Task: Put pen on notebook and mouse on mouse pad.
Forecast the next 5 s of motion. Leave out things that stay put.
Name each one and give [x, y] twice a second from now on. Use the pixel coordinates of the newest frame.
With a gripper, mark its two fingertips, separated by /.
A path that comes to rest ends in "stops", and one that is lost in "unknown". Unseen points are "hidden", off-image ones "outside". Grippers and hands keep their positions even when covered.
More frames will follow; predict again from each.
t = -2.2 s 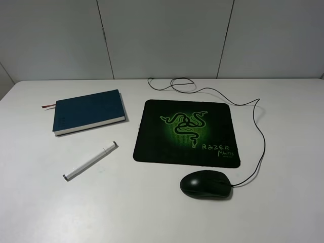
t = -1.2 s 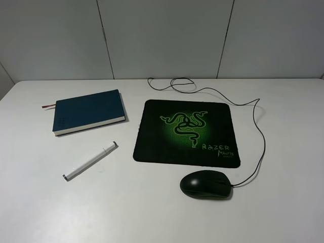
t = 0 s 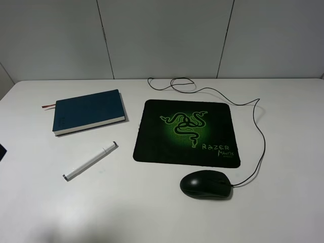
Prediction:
white marker pen: [90, 161] [90, 161] [90, 161] [90, 161] [90, 161] [90, 161] [90, 161] [90, 161] [91, 161] [88, 157] [82, 138]
left gripper: [4, 153]/[0, 147] [52, 158]/[11, 145] [81, 160]/[49, 140] [93, 168]/[63, 148] [100, 169]/[73, 149] [106, 167]/[81, 149] [106, 166]/[85, 150] [101, 164]/[88, 154] [97, 162]/[91, 157] [95, 158]/[90, 153] [91, 140]/[86, 134]

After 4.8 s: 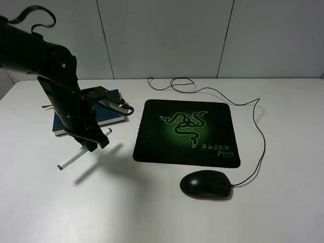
white marker pen: [85, 149] [79, 123] [68, 109] [71, 105] [86, 107] stops
left gripper: [92, 150]/[88, 145] [88, 124]/[84, 118] [77, 110]/[72, 103] [80, 105]/[76, 99] [93, 108]/[89, 102] [98, 109]/[84, 101] [102, 109]/[78, 98] [90, 95]/[60, 84] [74, 84]/[37, 74] [50, 94]/[5, 84] outside

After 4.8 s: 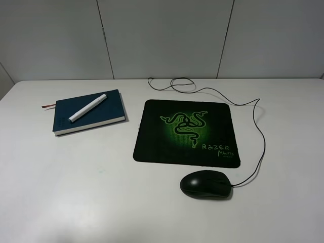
right gripper: outside outside outside outside outside outside outside outside [323, 176]/[303, 123] [255, 163]/[264, 117] [240, 173]/[245, 129]

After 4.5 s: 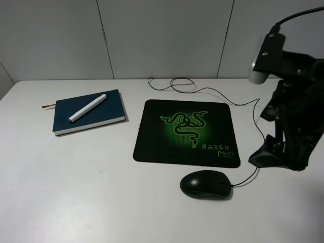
black wired mouse: [206, 184] [206, 184] [206, 184] [206, 184] [206, 184] [206, 184] [206, 184] [205, 184] [205, 184] [206, 183] [208, 176]
right gripper: [252, 162]/[262, 116] [239, 173]/[244, 130] [227, 185]/[227, 143] [214, 196]/[209, 157] [213, 199]/[208, 162] [212, 202]/[207, 167] [211, 205]/[207, 171] [209, 202]/[208, 172] [207, 199]/[210, 173] [208, 198]/[211, 172] [208, 190]/[212, 164]

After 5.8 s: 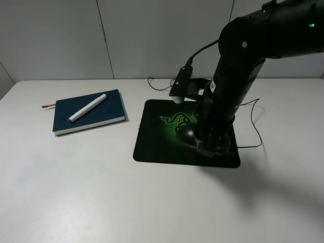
black wired mouse: [202, 138] [205, 118] [194, 116] [193, 120] [192, 125] stops
right gripper: [202, 151]/[209, 129] [201, 128]/[211, 111] [189, 124]/[200, 109] [187, 128]/[200, 113] [185, 131]/[200, 117] [183, 125]/[203, 108] [188, 114]/[212, 97] [200, 107]/[229, 88] [232, 114]/[265, 91] [288, 157]/[309, 147] outside

